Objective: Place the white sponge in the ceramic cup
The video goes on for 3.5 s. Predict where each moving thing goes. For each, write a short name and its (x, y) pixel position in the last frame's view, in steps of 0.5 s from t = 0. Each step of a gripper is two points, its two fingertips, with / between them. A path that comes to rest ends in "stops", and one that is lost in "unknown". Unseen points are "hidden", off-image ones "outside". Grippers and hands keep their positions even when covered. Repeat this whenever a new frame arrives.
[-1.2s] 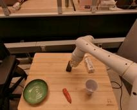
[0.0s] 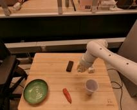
white sponge: (80, 69) (83, 74) (85, 79) (87, 83) (89, 85) (89, 86) (89, 86) (89, 87)
robot's right gripper: (81, 73)/(80, 72) (84, 77)/(83, 77) (86, 82)/(85, 82) (87, 85)/(86, 84) (88, 86)/(87, 86) (94, 90)/(83, 83) (98, 92)/(81, 81) (96, 91)/(83, 82)

